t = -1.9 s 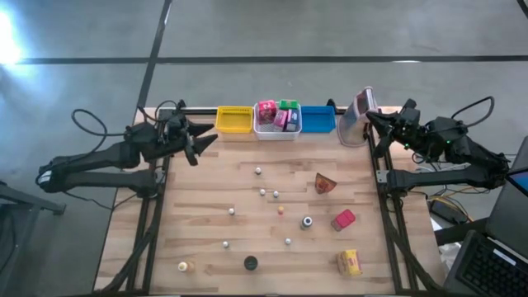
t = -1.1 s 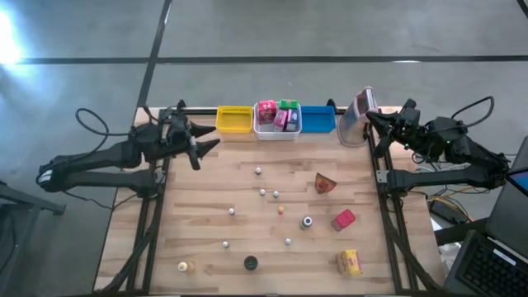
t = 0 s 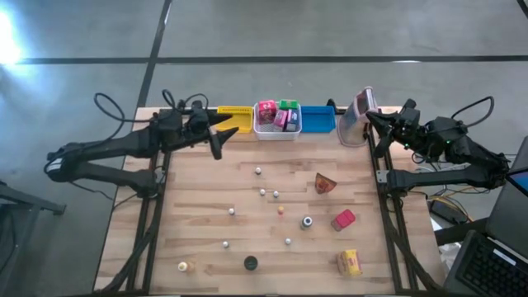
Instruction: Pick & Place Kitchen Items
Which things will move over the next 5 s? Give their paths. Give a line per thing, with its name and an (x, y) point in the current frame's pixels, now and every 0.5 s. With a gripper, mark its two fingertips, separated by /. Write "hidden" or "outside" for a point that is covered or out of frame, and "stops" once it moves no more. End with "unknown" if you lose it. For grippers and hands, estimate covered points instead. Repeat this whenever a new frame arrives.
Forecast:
robot's left gripper: (233, 116)/(240, 128) (234, 130)/(238, 143) (230, 144)/(233, 157) (224, 145)/(228, 158) (217, 143)/(220, 157) (217, 140)/(221, 153) (220, 137)/(224, 150) (226, 135)/(230, 148) stops
robot's right gripper: (365, 114)/(365, 114) (365, 114)/(365, 114) (365, 109)/(366, 109) (338, 130)/(339, 129) (336, 166)/(339, 161) (346, 216)/(350, 213) (366, 260)/(374, 259) (354, 281)/(366, 278) (351, 276)/(368, 271) (348, 275)/(364, 270) (345, 273)/(361, 268)

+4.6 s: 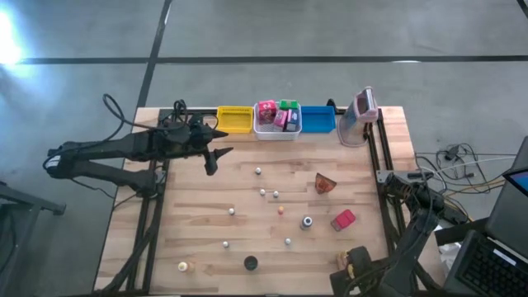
yellow Pops cereal box: (349, 262) (349, 262) (348, 262) (343, 254) (334, 243) (324, 231) (304, 210) (290, 188) (286, 180) stops
robot's left gripper: (228, 134)/(233, 148) (228, 134)/(233, 148) (228, 134)/(233, 148) (228, 134)/(233, 148) (228, 135)/(233, 148) (232, 150)/(234, 163) (239, 160)/(238, 172) (255, 158)/(253, 171) (275, 157)/(273, 174) (283, 162)/(279, 179) (286, 160)/(282, 177)
robot's right gripper: (348, 274)/(364, 270) (344, 272)/(359, 267) (344, 271)/(356, 267) (345, 270)/(354, 267) (343, 266)/(351, 262) (331, 243)/(336, 236) (310, 213)/(312, 204) (295, 192)/(296, 183) stops

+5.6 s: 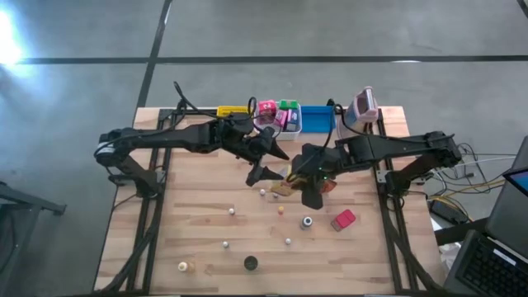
yellow Pops cereal box: (285, 181) (282, 179) (278, 178) (274, 177) (273, 175) (273, 174) (274, 173) (279, 177) (298, 186) (303, 176) (303, 175)
robot's left gripper: (288, 159)/(284, 178) (288, 165)/(281, 184) (291, 163)/(284, 182) (290, 161)/(285, 181) (288, 158)/(284, 177) (289, 158)/(285, 177) (288, 161)/(285, 175) (286, 163)/(283, 176) (278, 154)/(277, 167) (272, 161)/(272, 173) (270, 154)/(271, 166)
robot's right gripper: (292, 188)/(292, 180) (289, 187)/(289, 179) (284, 189)/(284, 180) (281, 186)/(281, 177) (280, 183)/(280, 175) (280, 181)/(280, 174) (280, 181)/(280, 174) (287, 183)/(288, 171) (298, 177)/(300, 165) (313, 172)/(315, 162) (312, 157)/(318, 150)

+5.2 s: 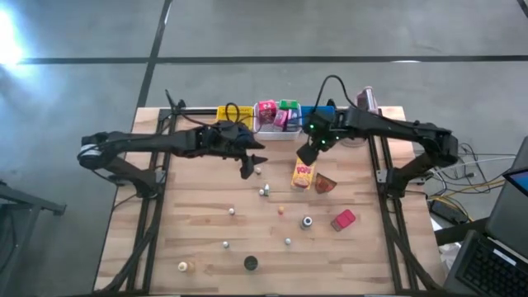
robot's left gripper: (263, 147)/(266, 159) (257, 146)/(260, 158) (248, 144)/(251, 156) (236, 144)/(239, 156) (236, 143)/(239, 155) (239, 136)/(242, 150) stops
robot's right gripper: (303, 154)/(310, 148) (305, 156)/(318, 150) (295, 158)/(312, 157) (293, 165)/(311, 166) (293, 162)/(310, 162) (278, 163)/(294, 159) (275, 159)/(290, 154) (270, 158)/(284, 153) (269, 160)/(283, 154) (269, 144)/(286, 143) (271, 134)/(288, 133)

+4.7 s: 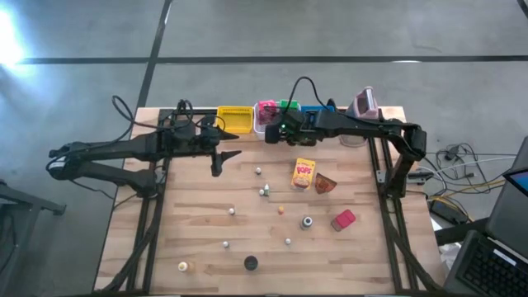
robot's right gripper: (270, 137)/(288, 139) (276, 135)/(294, 137) (292, 145)/(312, 150) (296, 155)/(316, 162) (294, 161)/(314, 167) (294, 162)/(313, 169) (293, 161)/(312, 168) (296, 163)/(314, 168) (296, 165)/(314, 173) (299, 168)/(317, 177) (300, 167)/(317, 175)

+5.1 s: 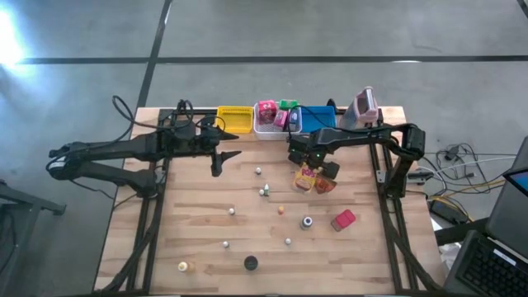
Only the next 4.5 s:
yellow Pops cereal box: (306, 177) (299, 165) (293, 154) (285, 142) (280, 133) (278, 125) (276, 117) (275, 116) (272, 121) (271, 123)
robot's left gripper: (239, 137)/(241, 151) (239, 137)/(241, 151) (239, 137)/(241, 151) (239, 137)/(241, 151) (239, 137)/(241, 151) (239, 137)/(242, 151) (245, 130)/(249, 143) (256, 120)/(261, 139) (253, 116)/(259, 135) (261, 114)/(269, 131)
robot's right gripper: (301, 167)/(317, 175) (296, 166)/(309, 172) (284, 142)/(297, 142) (273, 136)/(287, 127) (274, 136)/(285, 127) (271, 131)/(284, 121) (269, 118)/(284, 109) (268, 120)/(282, 110) (266, 129)/(278, 116) (266, 128)/(279, 115)

